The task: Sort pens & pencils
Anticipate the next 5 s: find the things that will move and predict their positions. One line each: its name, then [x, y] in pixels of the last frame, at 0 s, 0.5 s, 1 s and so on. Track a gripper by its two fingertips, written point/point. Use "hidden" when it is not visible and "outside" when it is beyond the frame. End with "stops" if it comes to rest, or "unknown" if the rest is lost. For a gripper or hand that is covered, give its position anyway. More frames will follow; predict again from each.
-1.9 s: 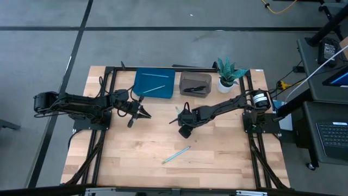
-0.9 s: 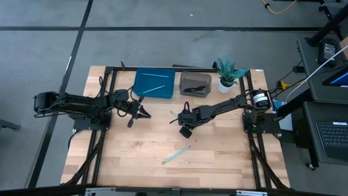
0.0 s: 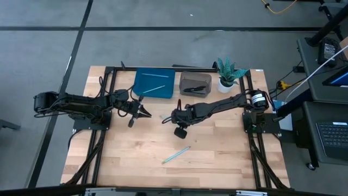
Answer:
light blue pencil: [171, 123] [169, 129] [167, 134] stops
robot's right gripper: [180, 123]/[180, 123] [179, 123]/[179, 122] [173, 136]/[174, 133] [171, 142]/[172, 138] [173, 143]/[174, 139] [173, 139]/[175, 135] [175, 135]/[176, 132] [176, 135]/[177, 132] [177, 136]/[177, 133] stops

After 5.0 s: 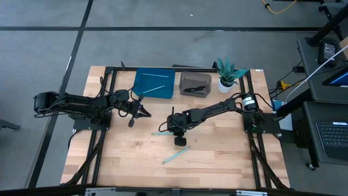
light blue pencil: [165, 134] [165, 134] [165, 134] [164, 134] [165, 134] [165, 126] stops
robot's left gripper: [152, 116]/[151, 117] [152, 116]/[151, 116] [152, 116]/[151, 117] [151, 116]/[151, 117] [151, 116]/[151, 117] [151, 116]/[151, 117] [151, 116]/[151, 117] [152, 114]/[152, 115] [155, 113]/[154, 116] [160, 119]/[160, 122] [158, 124]/[158, 127]
robot's right gripper: [176, 136]/[176, 135] [175, 135]/[175, 135] [174, 135]/[174, 134] [173, 134]/[173, 134] [174, 135]/[174, 135] [172, 128]/[172, 128] [170, 125]/[170, 125] [171, 116]/[171, 116] [175, 105]/[175, 104] [188, 105]/[188, 104] [191, 108]/[191, 107]

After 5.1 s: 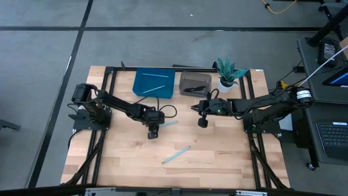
light blue pencil: [163, 124] [163, 125] [163, 125] [163, 126] [160, 120] [157, 108] [156, 97] [155, 87] [153, 85] [152, 82] [153, 85]
robot's left gripper: [158, 125]/[158, 128] [156, 126]/[157, 128] [156, 127]/[156, 127] [157, 127]/[157, 127] [158, 123]/[158, 123] [157, 109]/[157, 109] [152, 97]/[152, 97] [150, 89]/[150, 89] [148, 82]/[148, 83] [148, 85]/[148, 85] [149, 86]/[149, 87]

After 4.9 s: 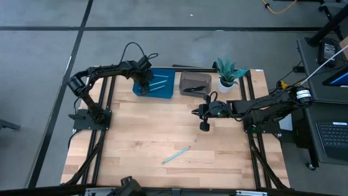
robot's left gripper: [149, 86]/[149, 86] [149, 85]/[150, 86] [152, 89]/[153, 90] [160, 103]/[160, 105] [166, 119]/[165, 121] [170, 134]/[170, 135] [170, 143]/[170, 144] [170, 150]/[170, 151] [175, 157]/[175, 158] [176, 156]/[176, 158] [174, 153]/[175, 156]
robot's right gripper: [192, 113]/[192, 112] [192, 113]/[193, 112] [193, 114]/[193, 112] [193, 114]/[193, 113] [194, 117]/[194, 116] [194, 120]/[194, 119] [195, 123]/[195, 122] [195, 125]/[195, 123] [195, 125]/[195, 123] [196, 129]/[196, 128] [196, 129]/[196, 128]

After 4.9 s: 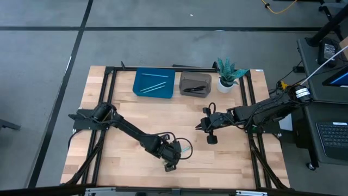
light blue pencil: [176, 155] [177, 156] [178, 156] [178, 156] [178, 156] [178, 156] [178, 156] [176, 157] [174, 148] [173, 139] [170, 120]
robot's left gripper: [174, 153]/[174, 156] [174, 156]/[174, 160] [172, 158]/[173, 162] [171, 159]/[171, 162] [170, 158]/[171, 161] [169, 159]/[170, 161] [170, 158]/[170, 158] [172, 154]/[172, 154] [168, 145]/[168, 146] [166, 140]/[166, 140] [164, 131]/[164, 131]

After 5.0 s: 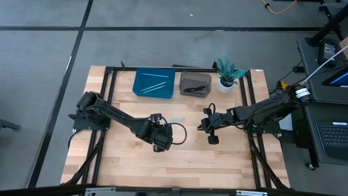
light blue pencil: [170, 120] [170, 101] [170, 102] [170, 102] [170, 102] [170, 102] [171, 100] stops
robot's left gripper: [164, 131]/[164, 131] [160, 126]/[160, 126] [164, 120]/[164, 120] [163, 110]/[164, 112] [165, 100]/[165, 104] [164, 101]/[164, 104] [164, 104]/[164, 107] [164, 105]/[164, 107] [166, 118]/[166, 121] [171, 119]/[171, 122] [156, 104]/[157, 107]
robot's right gripper: [198, 130]/[197, 129] [198, 130]/[197, 129] [195, 131]/[195, 130] [196, 131]/[196, 130] [197, 131]/[197, 130] [198, 131]/[197, 130] [198, 131]/[198, 130] [198, 131]/[198, 130] [198, 131]/[198, 130] [187, 124]/[187, 123] [176, 108]/[176, 107]

